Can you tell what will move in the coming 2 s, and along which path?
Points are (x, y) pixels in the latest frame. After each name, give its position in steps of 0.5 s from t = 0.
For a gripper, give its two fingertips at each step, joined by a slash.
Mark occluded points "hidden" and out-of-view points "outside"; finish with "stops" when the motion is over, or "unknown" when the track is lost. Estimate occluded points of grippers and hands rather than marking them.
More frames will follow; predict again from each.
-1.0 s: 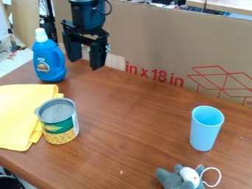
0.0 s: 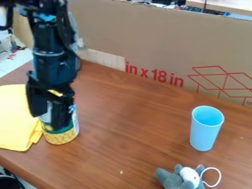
green and yellow corn can: (59, 121) (65, 120) (75, 117) (123, 107) (146, 97)
black robot gripper: (39, 114)/(59, 128) (34, 126)/(52, 142) (41, 133)/(57, 152) (99, 119)/(111, 135) (124, 103)/(137, 115)

